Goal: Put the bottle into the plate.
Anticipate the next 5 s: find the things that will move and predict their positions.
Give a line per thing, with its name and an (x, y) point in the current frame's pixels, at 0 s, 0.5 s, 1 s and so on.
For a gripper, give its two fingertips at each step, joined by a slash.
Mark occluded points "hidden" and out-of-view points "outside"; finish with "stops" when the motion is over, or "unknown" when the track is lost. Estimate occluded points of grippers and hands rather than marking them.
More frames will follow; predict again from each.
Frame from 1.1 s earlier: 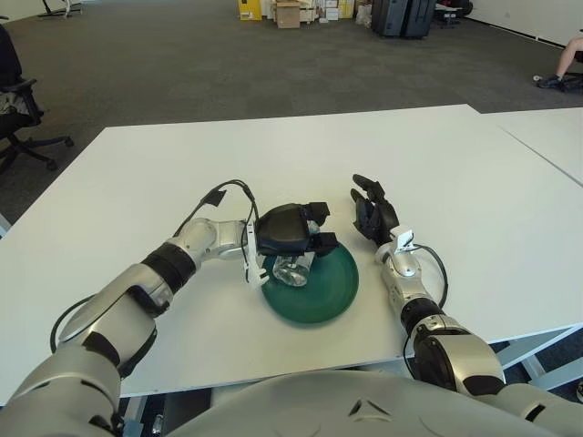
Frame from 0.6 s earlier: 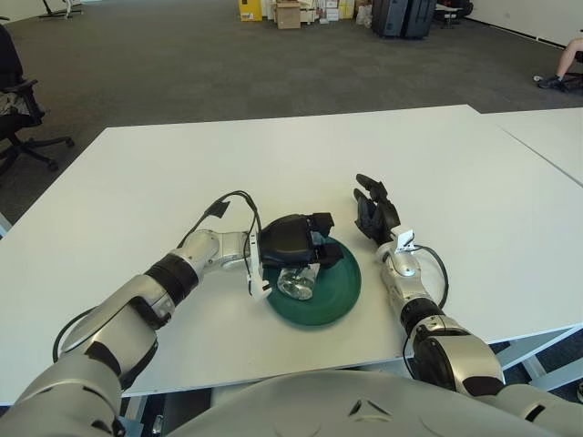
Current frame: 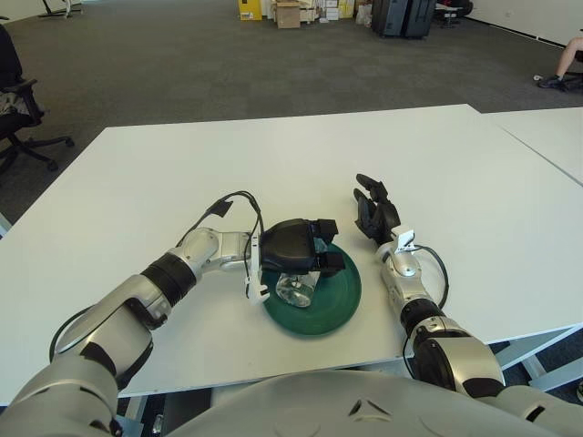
clear plastic bottle with blue cap: (303, 269) (312, 274) (321, 279) stops
left gripper: (302, 278)/(339, 268) (302, 283)/(342, 269) (302, 288)/(346, 271) (302, 290)/(353, 263) (301, 287)/(357, 253) (297, 276)/(354, 236) (293, 239)/(338, 185) (287, 193)/(308, 121) (261, 162)/(258, 92) (241, 150)/(230, 99) (242, 178)/(232, 147)
right gripper: (354, 189)/(357, 175) (355, 188)/(359, 174) (356, 187)/(360, 173) (353, 187)/(360, 171) (353, 183)/(364, 167) (357, 182)/(366, 165) (355, 185)/(361, 169) (352, 189)/(355, 173) (352, 189)/(354, 174) stops

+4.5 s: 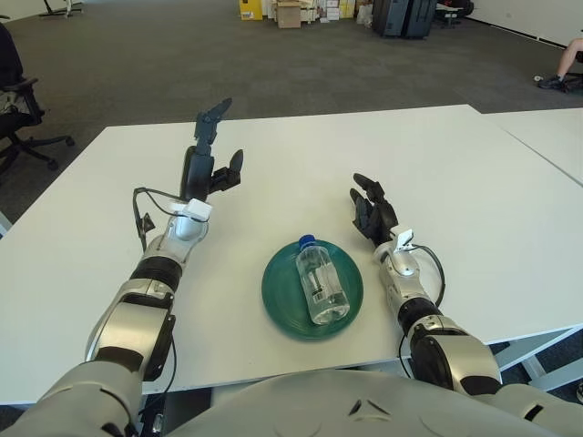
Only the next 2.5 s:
left gripper: (241, 150)/(230, 99) (242, 178)/(232, 147) (243, 199)/(234, 185) (244, 200)/(236, 184) stops

